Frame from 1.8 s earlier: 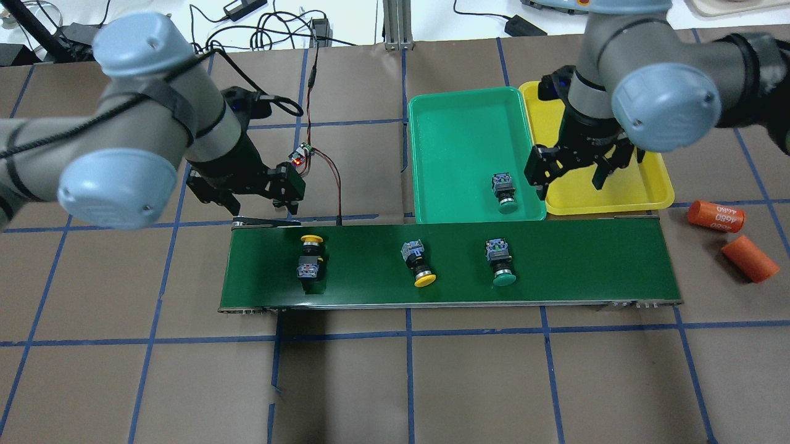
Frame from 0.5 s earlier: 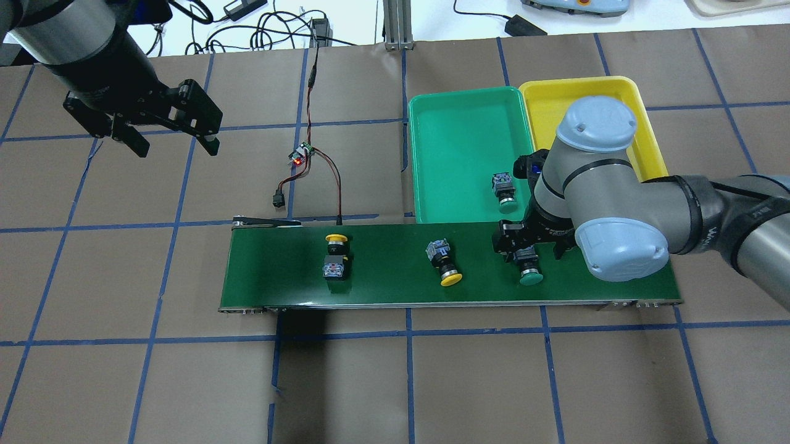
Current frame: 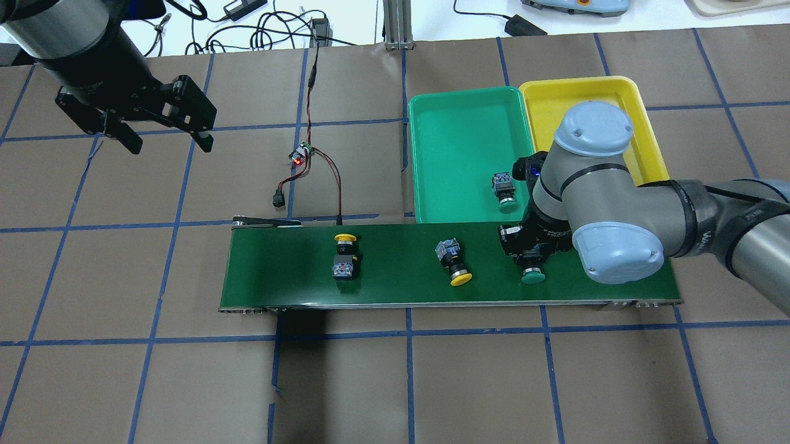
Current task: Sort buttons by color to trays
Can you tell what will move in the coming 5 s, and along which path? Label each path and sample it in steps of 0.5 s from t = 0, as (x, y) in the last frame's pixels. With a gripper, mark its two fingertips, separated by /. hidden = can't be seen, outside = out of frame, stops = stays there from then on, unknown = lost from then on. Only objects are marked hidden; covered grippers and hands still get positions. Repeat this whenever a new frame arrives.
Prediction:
green push button: (531, 260) (507, 209) (485, 177) (468, 180) (451, 183) stops
yellow push button: (453, 261) (463, 261) (473, 261) (483, 261) (493, 260) (503, 260) (513, 260) (521, 260) (530, 260) (541, 260) (562, 207)
yellow push button: (344, 257) (353, 257) (363, 256) (373, 256) (383, 255) (393, 255) (403, 255) (410, 255) (419, 255) (430, 254) (440, 254)
robot's right gripper: (516, 257)/(538, 256) (507, 210)/(529, 210) (470, 166)/(491, 166) (474, 161)/(515, 158) (516, 186)/(569, 178) (526, 244)/(577, 237) (522, 253)/(572, 247) (517, 257)/(566, 252) (516, 259)/(563, 253) (527, 259)/(548, 257) (536, 217)/(552, 215)

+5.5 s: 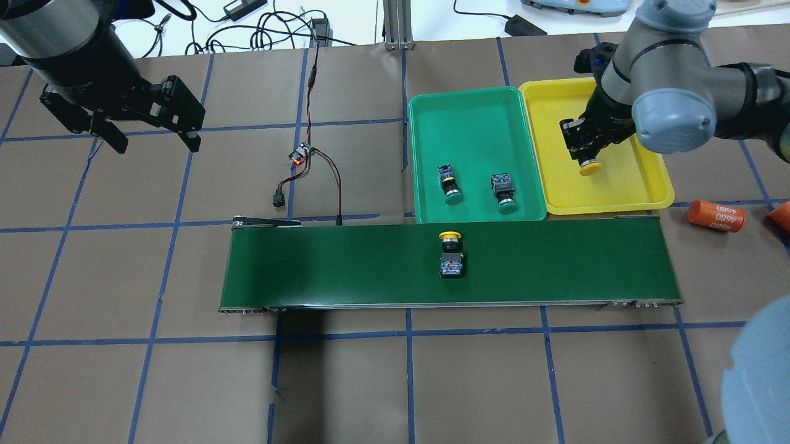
yellow push button: (451, 254) (460, 254) (470, 254) (481, 253) (492, 253) (502, 253) (512, 253) (521, 253) (534, 252) (544, 252) (555, 247)
robot's right gripper: (573, 154)/(589, 153) (588, 150)/(613, 148) (573, 158)/(621, 155) (553, 226)/(604, 224) (548, 251)/(598, 249) (545, 252)/(596, 252) (533, 254)/(584, 255) (529, 255)/(580, 257) (528, 255)/(579, 257) (526, 258)/(576, 260) (536, 256)/(564, 257)

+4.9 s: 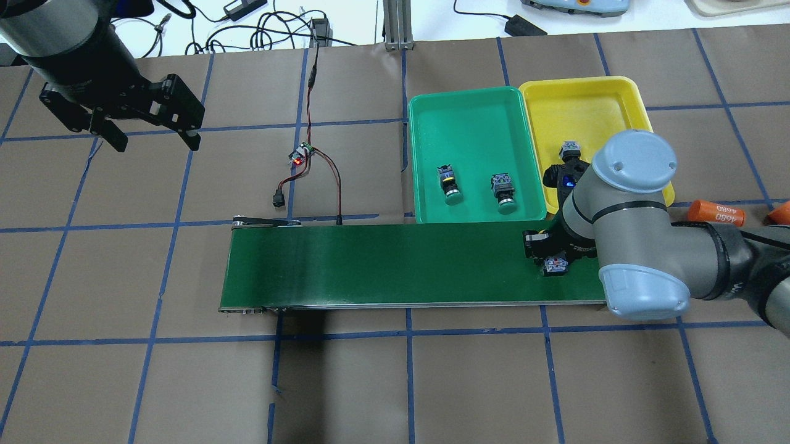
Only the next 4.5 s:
yellow push button: (553, 252) (568, 215) (584, 179) (602, 155) (618, 163) stops
robot's right gripper: (533, 257)/(567, 257) (546, 212)/(568, 212) (581, 158)/(602, 157) (580, 150)/(615, 150) (553, 140)/(612, 138) (537, 157)/(610, 153) (533, 169)/(605, 164) stops

